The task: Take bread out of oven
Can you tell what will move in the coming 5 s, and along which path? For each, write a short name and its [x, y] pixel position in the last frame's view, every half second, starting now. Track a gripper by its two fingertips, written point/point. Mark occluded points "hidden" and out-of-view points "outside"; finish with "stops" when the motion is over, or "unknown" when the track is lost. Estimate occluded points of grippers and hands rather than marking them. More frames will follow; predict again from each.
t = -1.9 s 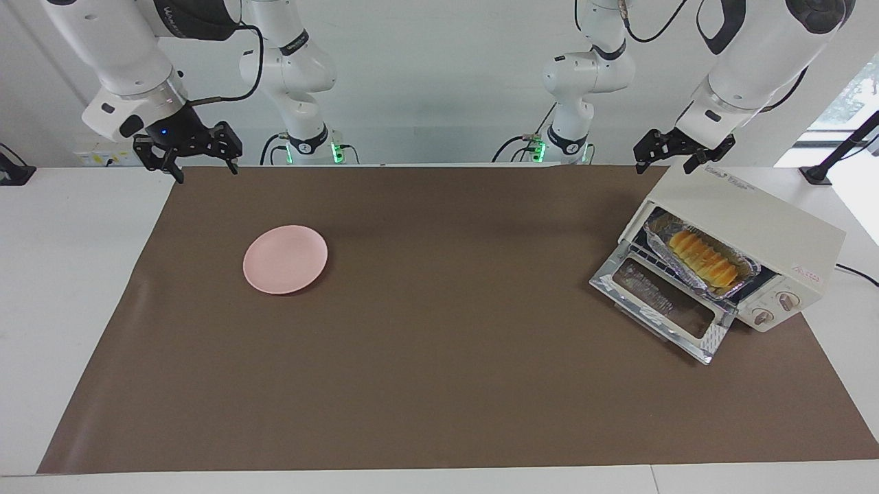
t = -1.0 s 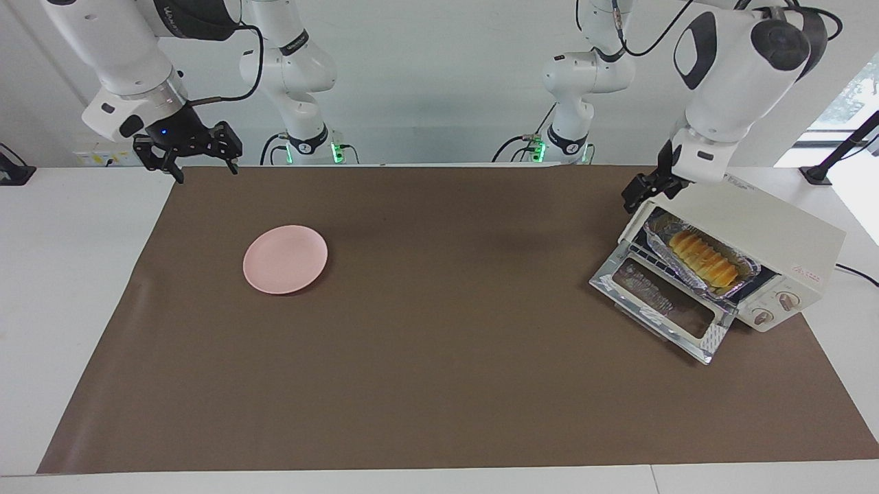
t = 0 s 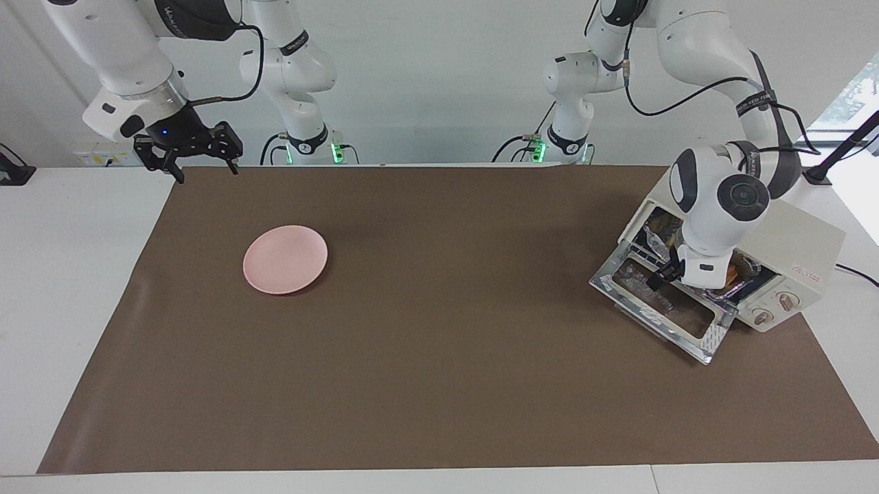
foil tray: [702, 255] [693, 261] [635, 265] [539, 268] [476, 270] stops
yellow ridged bread: [702, 258] [696, 264] [638, 269] [540, 274] [476, 277] [482, 283] stops
robot's left gripper: [659, 288]/[690, 266] [661, 282]/[673, 273] [653, 286]/[654, 285] [494, 278]/[494, 278] [446, 275]/[447, 275] [456, 286]/[485, 282] [617, 234]/[658, 224] [638, 184]/[679, 177] [624, 186]/[665, 181] stops
robot's right gripper: [183, 179]/[233, 171] [184, 179]/[234, 171] [184, 179]/[234, 171] [186, 179]/[236, 171] [185, 179]/[235, 171] [182, 179]/[232, 171] [202, 185]/[252, 178] [328, 244]/[372, 234] [413, 273]/[452, 263] [429, 304]/[466, 294] [443, 308]/[465, 301]

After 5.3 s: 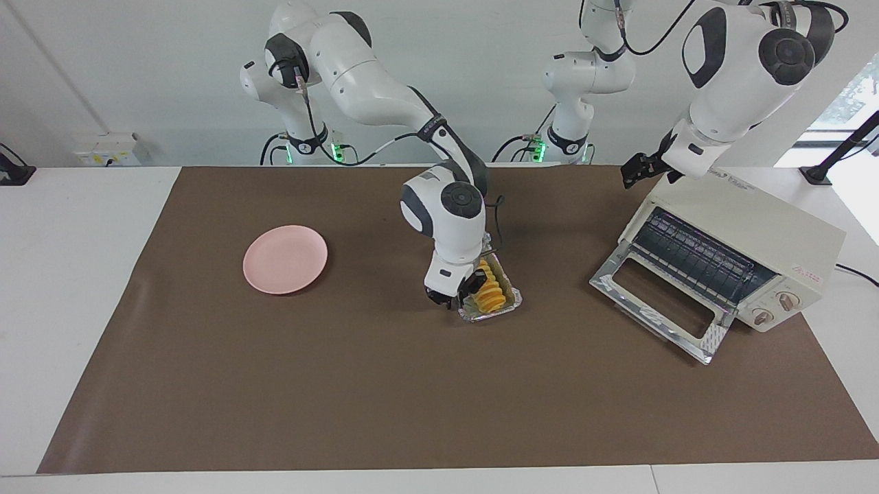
foil tray: [479, 274] [446, 286] [377, 315] [310, 346] [286, 359] [285, 361] [284, 362] [284, 362] [282, 363] [276, 363] [272, 362]
yellow ridged bread: [483, 283] [451, 295] [385, 325] [320, 356] [295, 368] [295, 371] [294, 373] [294, 373] [291, 373] [285, 369] [278, 350]
robot's right gripper: [453, 307]/[456, 305] [429, 309]/[430, 309] [334, 346]/[335, 346] [266, 375]/[267, 375] [253, 383]/[254, 383] [235, 373]/[266, 372] [256, 368]/[301, 365] [262, 372]/[305, 370] [274, 374]/[298, 373] [278, 372]/[284, 372] [275, 354]/[279, 354]

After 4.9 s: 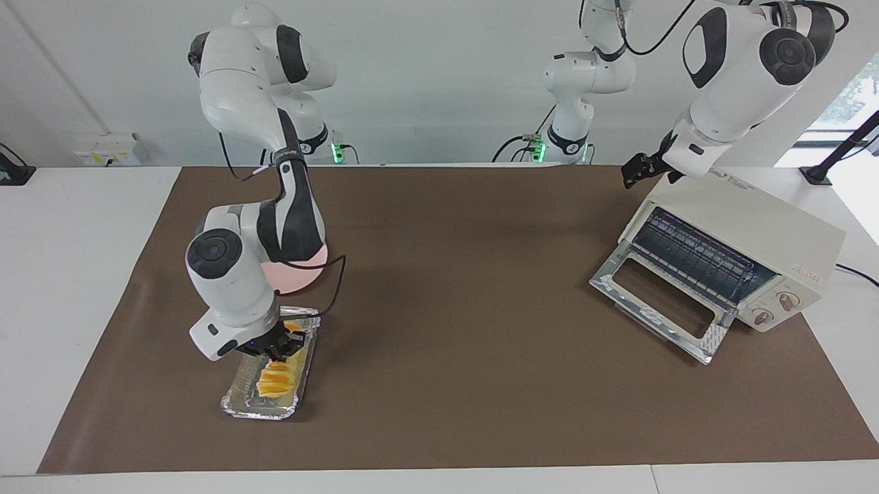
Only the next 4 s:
yellow ridged bread: [280, 361] [273, 316] [283, 267] [294, 262] stops
robot's right gripper: [276, 359]/[280, 359] [269, 313]/[274, 313] [280, 261]/[284, 261] [293, 259]/[296, 259] [295, 266]/[299, 266] [275, 264]/[303, 263] [235, 243]/[279, 241] [201, 190]/[251, 184] [182, 169]/[234, 163]

